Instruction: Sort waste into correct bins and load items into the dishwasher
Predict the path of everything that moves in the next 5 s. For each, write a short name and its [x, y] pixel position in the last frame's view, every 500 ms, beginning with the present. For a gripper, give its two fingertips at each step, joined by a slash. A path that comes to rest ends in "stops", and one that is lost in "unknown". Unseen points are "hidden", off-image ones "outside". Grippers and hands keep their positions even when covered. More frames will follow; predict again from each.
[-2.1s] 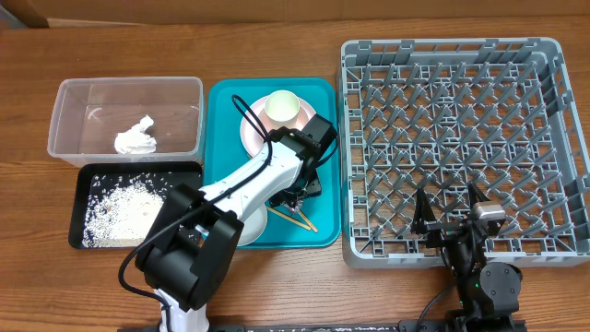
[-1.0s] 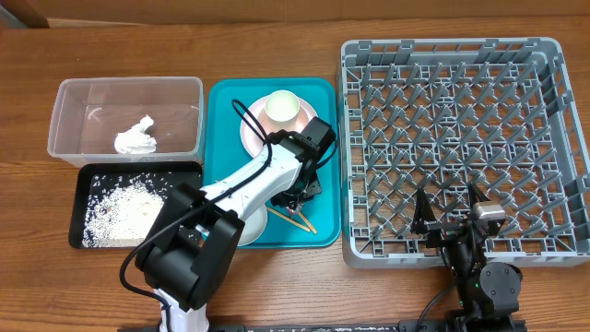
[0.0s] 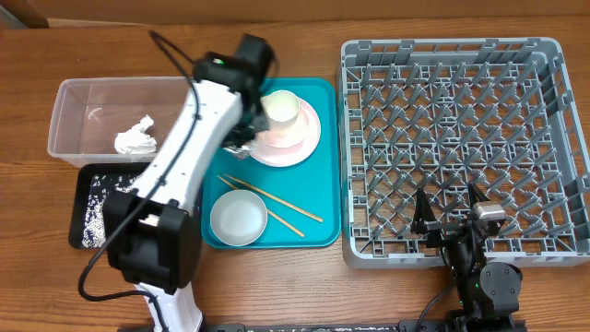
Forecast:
red and silver foil wrapper: [240, 148] [166, 138] [146, 127] [147, 127] [155, 124] hidden [132, 119] stops
robot's left gripper: [239, 138]/[239, 138] [154, 133]/[154, 133] [141, 116]/[142, 115] [130, 121]/[157, 102] [171, 143]/[206, 114] [215, 169]/[244, 154] [239, 163]/[280, 154] [243, 140]/[283, 134] stops
robot's right gripper: [418, 184]/[467, 176] [418, 184]/[467, 176] [418, 184]/[467, 176] [418, 184]/[467, 176] [418, 184]/[467, 176] [418, 184]/[467, 176] [418, 184]/[467, 176] [418, 184]/[467, 176] [415, 186]/[463, 176] [397, 198]/[435, 179] [416, 195]/[453, 182]

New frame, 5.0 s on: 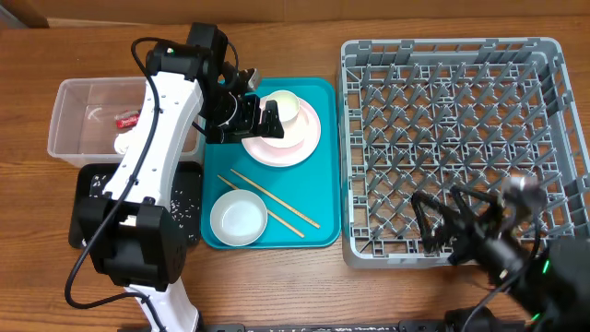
red and silver foil wrapper: [132, 119] [132, 119] [132, 119] [149, 118] [159, 117] stops
robot's left gripper: [243, 140]/[283, 134] [243, 140]/[283, 134] [243, 140]/[283, 134] [220, 133]/[259, 123] [112, 150]/[155, 126] [106, 152]/[150, 128] stops
robot's right gripper: [416, 195]/[453, 182] [379, 138]/[401, 143] [337, 166]/[345, 164] [297, 198]/[308, 190] [280, 191]/[292, 183] [285, 204]/[289, 200] [283, 210]/[287, 205] stops

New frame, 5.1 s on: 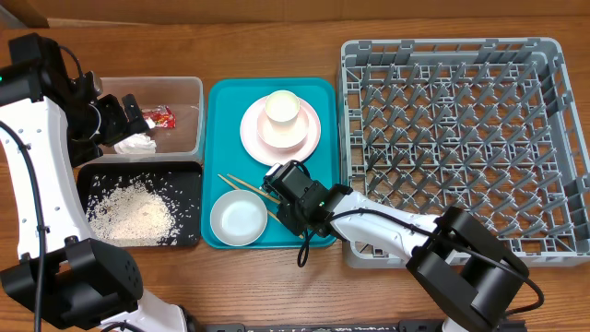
wooden chopstick: [273, 199] [281, 196] [291, 172] [301, 148] [348, 124] [371, 131] [373, 146] [374, 160] stops
robot's right gripper: [287, 209]/[292, 202] [289, 206]/[291, 204] [291, 204]/[291, 204] [294, 178]/[294, 178] [362, 143]/[362, 143] [387, 147]/[388, 147] [385, 154]/[387, 154] [383, 157]/[388, 156] [316, 181]/[321, 178] [282, 224]/[289, 217] [281, 231]/[290, 221]

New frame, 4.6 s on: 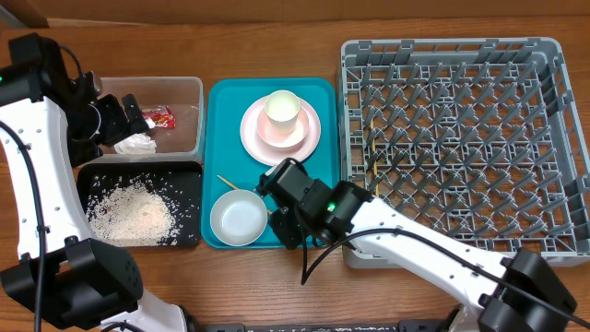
wooden chopstick: [261, 206] [261, 206] [261, 206] [261, 206] [265, 201] [271, 195] [273, 192] [272, 191] [273, 191] [283, 167] [303, 126]
robot's right gripper: [279, 228]/[287, 220] [281, 231]/[290, 222] [284, 231]/[293, 222] [282, 225]/[291, 216] [282, 225]/[290, 216] [287, 216]/[291, 212] [288, 212]/[293, 208] [287, 212]/[292, 206] [290, 210]/[290, 209] [277, 204]/[277, 204] [320, 159]/[320, 159]

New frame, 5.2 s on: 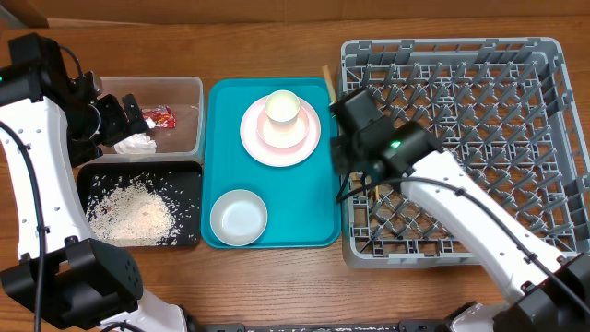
wooden chopstick: [339, 118] [370, 128] [389, 134] [389, 143] [388, 154] stops
robot's right gripper: [348, 146]/[349, 146] [380, 147]/[381, 147] [390, 153]/[390, 153] [390, 154]/[394, 154] [389, 154]/[395, 154] [367, 163]/[369, 162] [286, 184]/[288, 183] [235, 226]/[245, 215] [236, 222]/[236, 222] [243, 213]/[244, 213] [252, 210]/[252, 210]

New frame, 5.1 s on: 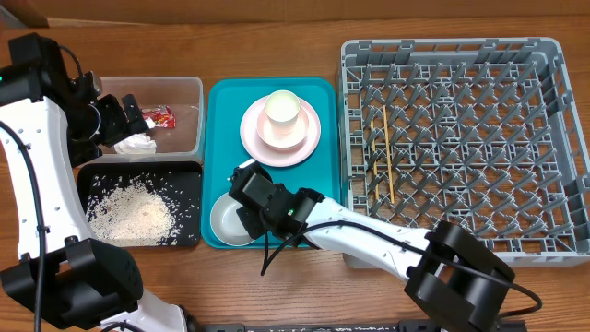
small grey bowl: [239, 218] [255, 219] [266, 213] [274, 209] [275, 208] [275, 208] [275, 208] [276, 208] [279, 207] [284, 206] [288, 208]
robot's right gripper: [252, 210]/[252, 210] [274, 205]/[274, 205] [293, 195]/[294, 195] [236, 222]/[260, 208] [227, 240]/[261, 214] [247, 227]/[255, 220] [250, 230]/[258, 224] [256, 233]/[262, 228] [266, 236]/[272, 231] [267, 233]/[274, 227] [272, 230]/[273, 229]

